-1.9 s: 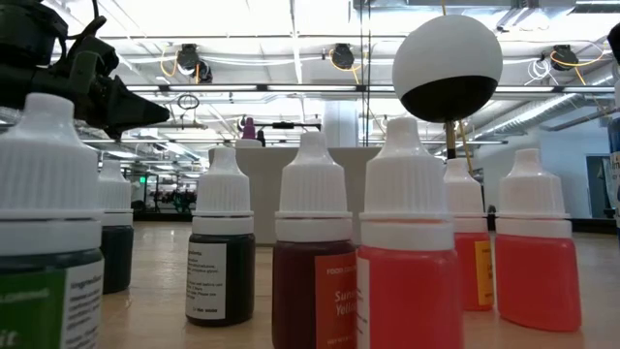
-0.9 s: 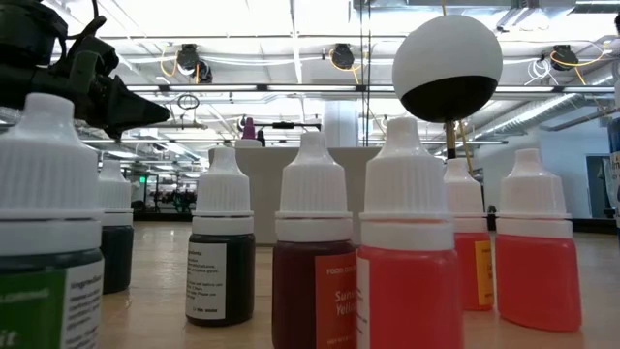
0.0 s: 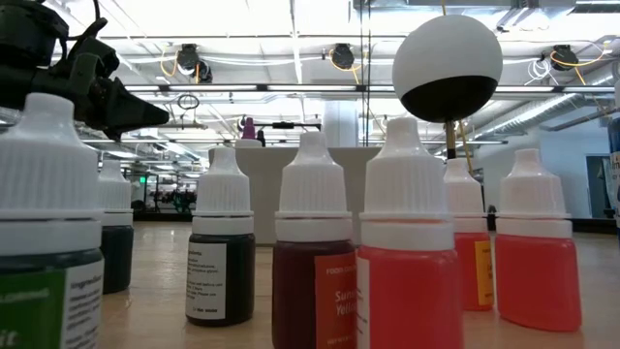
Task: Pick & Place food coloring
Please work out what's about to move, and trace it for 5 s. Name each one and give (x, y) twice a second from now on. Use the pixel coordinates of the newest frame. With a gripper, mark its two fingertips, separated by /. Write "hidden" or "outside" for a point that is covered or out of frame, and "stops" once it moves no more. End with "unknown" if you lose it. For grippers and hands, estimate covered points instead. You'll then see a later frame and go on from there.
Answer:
green food coloring bottle: hidden hidden hidden (307, 85) (302, 120) (297, 154) (294, 181) stops
robot's right gripper: outside outside outside/(361, 8) (307, 64)/(306, 70) (294, 114)/(296, 117) (290, 144)/(292, 147) (287, 159)/(289, 161) (291, 165)/(293, 167) (284, 154)/(287, 156) (278, 125)/(282, 131) outside/(349, 13)

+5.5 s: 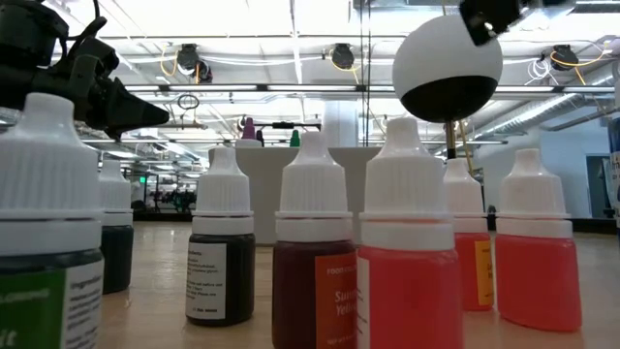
blue food coloring bottle: (618, 155) (618, 155) (618, 155) (618, 155) (618, 155) (618, 155) (618, 155) (618, 151) hidden (411, 24) (385, 51)
robot's right gripper: outside outside/(562, 30) outside/(561, 83) outside/(587, 120) (614, 95)/(601, 99) outside/(572, 119) outside/(574, 133) outside/(586, 121) outside outside outside

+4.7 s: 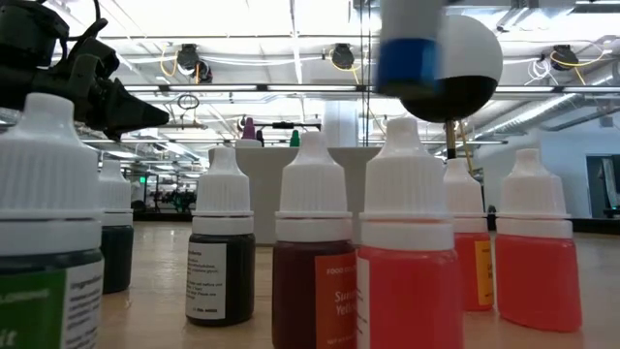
blue food coloring bottle: (411, 24) (368, 69) (325, 115) (282, 160) (279, 175) (280, 180) (284, 183) stops
robot's right gripper: outside (303, 24)/(303, 31) (285, 90)/(286, 94) (278, 137)/(280, 138) (275, 161)/(278, 161) (273, 157)/(277, 158) (277, 110)/(281, 115) (285, 103)/(286, 104) (362, 30)/(362, 30) (452, 46)/(451, 46) (469, 74)/(469, 74)

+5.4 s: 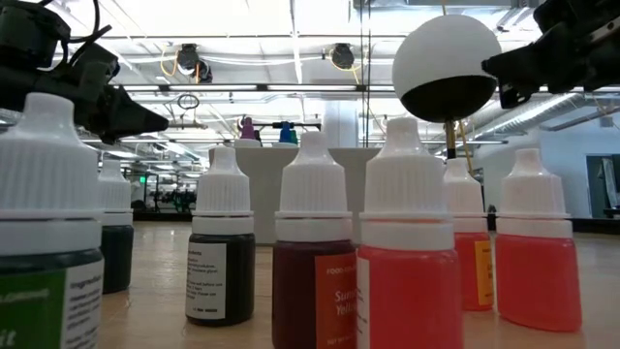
robot's left gripper: (170, 126)/(170, 124) (167, 120)/(165, 117) (145, 101)/(140, 97) (72, 42)/(60, 31) outside outside outside outside outside outside outside
robot's right gripper: (486, 63)/(486, 63) (498, 60)/(498, 60) stops

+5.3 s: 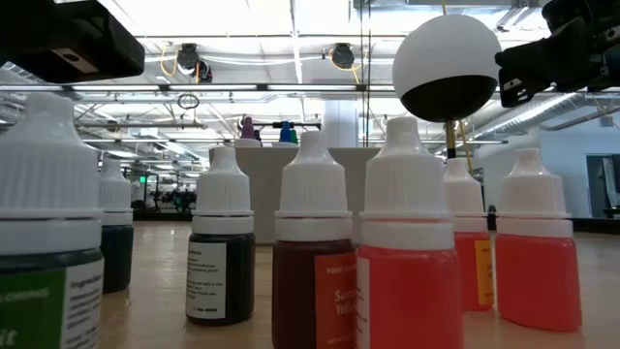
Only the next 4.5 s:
small dark food coloring bottle: hidden hidden hidden (10, 34) (203, 38) (285, 73) (327, 115) (353, 141) hidden hidden
robot's left gripper: outside outside outside outside (228, 39)/(221, 28) (322, 74)/(321, 67) (353, 100)/(354, 95) (354, 164)/(355, 163) (349, 199)/(349, 200) (352, 202)/(352, 203)

